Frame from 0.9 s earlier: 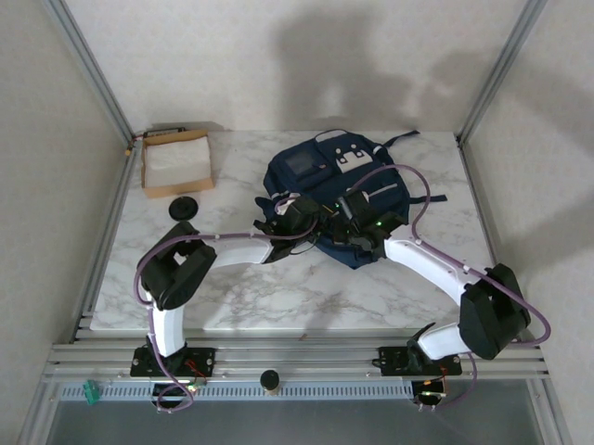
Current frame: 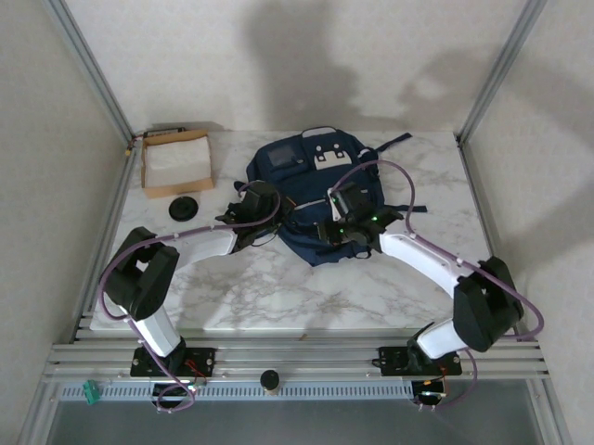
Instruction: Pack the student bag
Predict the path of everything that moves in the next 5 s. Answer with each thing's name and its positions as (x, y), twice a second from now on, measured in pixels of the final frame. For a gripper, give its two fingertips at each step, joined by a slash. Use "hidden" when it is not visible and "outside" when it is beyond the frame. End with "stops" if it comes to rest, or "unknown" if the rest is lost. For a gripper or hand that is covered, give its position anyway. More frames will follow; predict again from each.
navy blue backpack: (316, 193) (316, 193) (316, 193) (306, 197) (303, 199) (302, 200) (302, 200) (299, 199) (295, 195) stops
robot's left gripper: (291, 206)/(291, 205) (291, 205)/(291, 205) (291, 205)/(291, 205) (273, 203)/(273, 203) (262, 214)/(271, 199) (272, 226)/(278, 210) (278, 223)/(281, 213) (272, 212)/(272, 212) (267, 206)/(267, 206) (243, 211)/(259, 195) (165, 220)/(194, 200)
robot's right gripper: (324, 232)/(333, 230) (314, 229)/(326, 226) (323, 226)/(324, 226) (348, 221)/(349, 221) (327, 225)/(328, 225) (327, 225)/(328, 225) (326, 225)/(328, 225) (344, 215)/(345, 215) (342, 205)/(343, 205) (367, 175)/(397, 179) (422, 200)/(453, 213)

